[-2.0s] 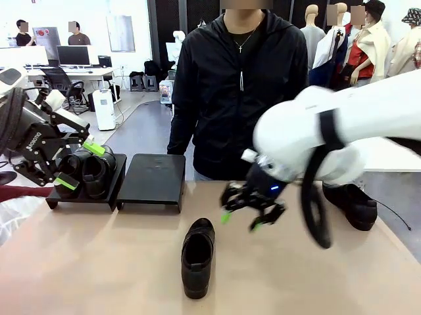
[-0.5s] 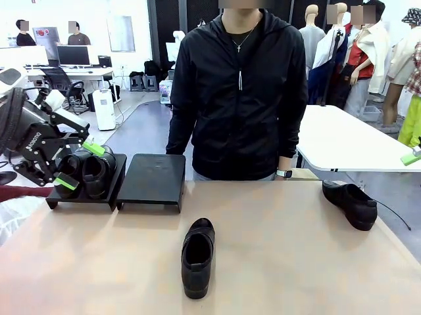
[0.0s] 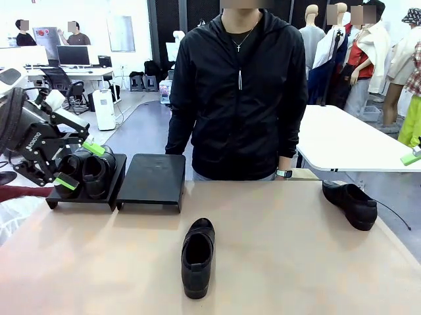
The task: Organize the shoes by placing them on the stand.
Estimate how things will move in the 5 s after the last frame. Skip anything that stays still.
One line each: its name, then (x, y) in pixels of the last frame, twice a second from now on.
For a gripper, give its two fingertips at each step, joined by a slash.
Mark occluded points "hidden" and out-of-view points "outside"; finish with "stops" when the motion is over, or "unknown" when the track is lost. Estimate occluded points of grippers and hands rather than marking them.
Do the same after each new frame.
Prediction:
black leather shoe: (198, 258) (198, 258) (198, 258) (198, 258) (198, 258) (198, 258) (198, 258) (198, 258) (198, 258) (199, 258) (195, 231)
robot's left gripper: (101, 154)/(78, 183) (101, 154)/(78, 183) (163, 180)/(129, 208) (222, 211)/(185, 220) (217, 210)/(182, 215) (228, 233)/(193, 236) (229, 263)/(195, 265) (225, 263)/(198, 262) (219, 259)/(209, 258) (214, 257)/(213, 257) (212, 233)/(211, 233)

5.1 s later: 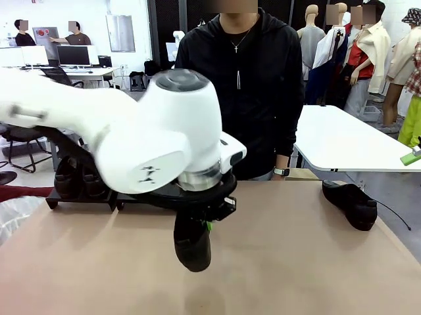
black leather shoe: (194, 225) (184, 217) (155, 198) (107, 163) (121, 154) (122, 157) (128, 158) (134, 163) (138, 168) (140, 173) (140, 173)
robot's left gripper: (209, 226)/(208, 226) (200, 222)/(199, 222) (175, 197)/(173, 197) (116, 160)/(115, 160) (132, 151)/(131, 150) (131, 156)/(130, 156) (135, 153)/(134, 153) (143, 161)/(142, 161) (148, 166)/(142, 165) (154, 162)/(136, 159) (165, 172)/(139, 163)

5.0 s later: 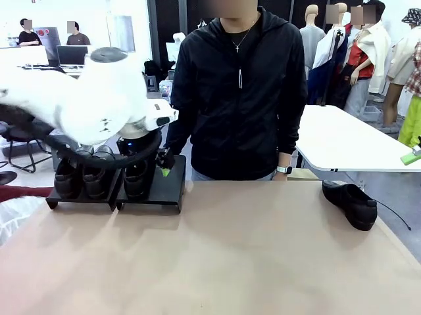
robot's left gripper: (165, 172)/(139, 163) (146, 182)/(121, 190) (105, 166)/(93, 186) (120, 176)/(104, 193) stops
robot's right gripper: outside/(405, 162) outside/(405, 162) outside/(405, 162) outside/(405, 162) outside/(405, 162) (414, 187)/(391, 164) (363, 172)/(335, 168) (365, 172)/(337, 168) (356, 189)/(332, 184) (353, 196)/(330, 193) (353, 197)/(330, 195)

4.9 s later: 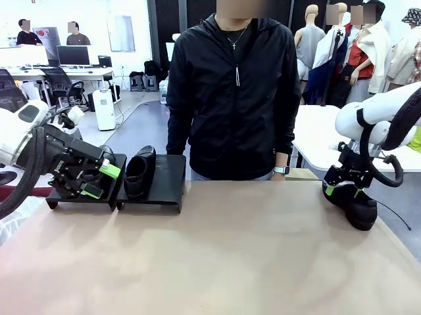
black leather shoe: (352, 204) (352, 204) (352, 204) (355, 202) (369, 193) (376, 189) (365, 190) (316, 202) (231, 240) (222, 251) (216, 255)
robot's right gripper: (353, 197)/(330, 194) (353, 199)/(338, 199) (346, 200)/(343, 200) (346, 199)/(345, 199) (363, 179)/(362, 179) (371, 177)/(370, 177) (364, 181)/(363, 181) (307, 177)/(305, 176) (223, 223)/(221, 222) (210, 245)/(208, 245) (212, 242)/(198, 239)

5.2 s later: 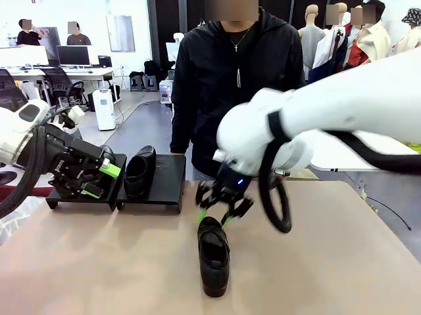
robot's left gripper: (118, 174)/(102, 192) (118, 174)/(102, 192) (118, 174)/(102, 192) (118, 174)/(102, 192) (118, 174)/(102, 192) (131, 173)/(111, 191) (217, 222)/(179, 228) (208, 216)/(171, 218) (212, 235)/(177, 236) (209, 260)/(176, 258) (212, 250)/(192, 249)
robot's right gripper: (221, 228)/(201, 222) (352, 193)/(324, 172) (405, 209)/(387, 181) (408, 208)/(388, 180) stops

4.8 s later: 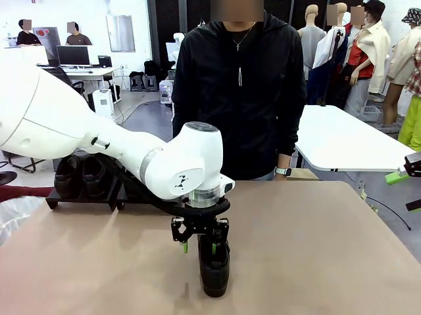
black leather shoe: (214, 256) (214, 256) (209, 234) (205, 212) (191, 196) (201, 207) (176, 182) (167, 161) (164, 156) (167, 162) (167, 169)
robot's left gripper: (213, 251)/(187, 250) (206, 251)/(195, 251) (201, 251)/(200, 251) (200, 227)/(199, 227) (176, 193)/(175, 193) (186, 204)/(184, 204) (164, 177)/(163, 177) (155, 161)/(154, 161) (153, 158)/(152, 158) (157, 163)/(155, 164) (168, 159)/(155, 160)

